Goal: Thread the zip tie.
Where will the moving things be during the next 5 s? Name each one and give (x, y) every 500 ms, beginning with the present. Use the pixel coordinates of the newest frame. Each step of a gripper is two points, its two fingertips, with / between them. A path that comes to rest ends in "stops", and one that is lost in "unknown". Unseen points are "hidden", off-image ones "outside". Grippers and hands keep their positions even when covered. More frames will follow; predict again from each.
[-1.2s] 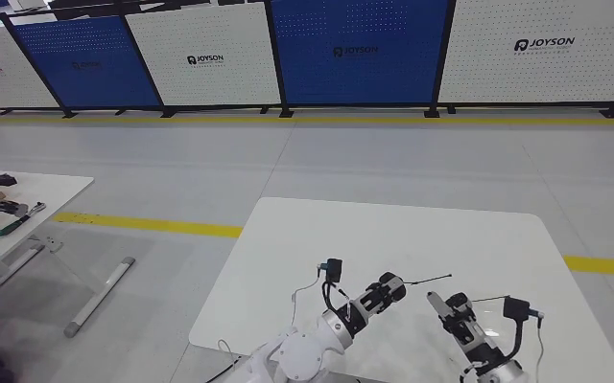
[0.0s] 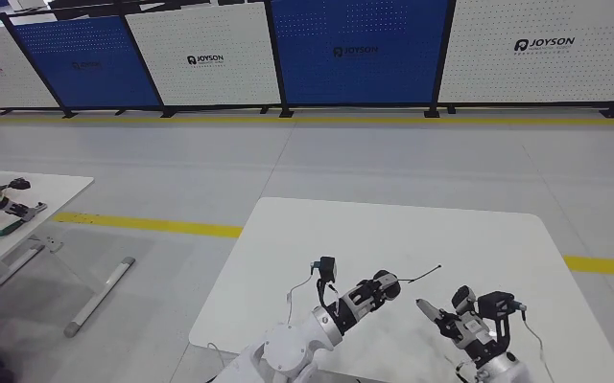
black zip tie: (415, 277) (419, 280) (423, 285) (426, 286) (431, 289) (430, 292) (430, 294) (422, 295) (412, 294) (409, 289) (387, 277)
robot's left gripper: (396, 273)/(397, 273) (399, 276)/(399, 276) (406, 283)/(406, 282) (407, 283)/(407, 282) (411, 284)/(411, 283) (413, 284)/(413, 284) (420, 289)/(420, 288) (418, 287)/(418, 286) (413, 282)/(413, 282) (406, 279)/(406, 279) (382, 267)/(382, 267)
robot's right gripper: (417, 301)/(457, 290) (407, 299)/(440, 289) (408, 292)/(425, 287) (411, 291)/(419, 288) (408, 292)/(421, 288) (416, 289)/(416, 289) (411, 292)/(411, 292) (409, 294)/(409, 294) (407, 296)/(408, 295) (407, 295)/(408, 294) (453, 290)/(483, 285)

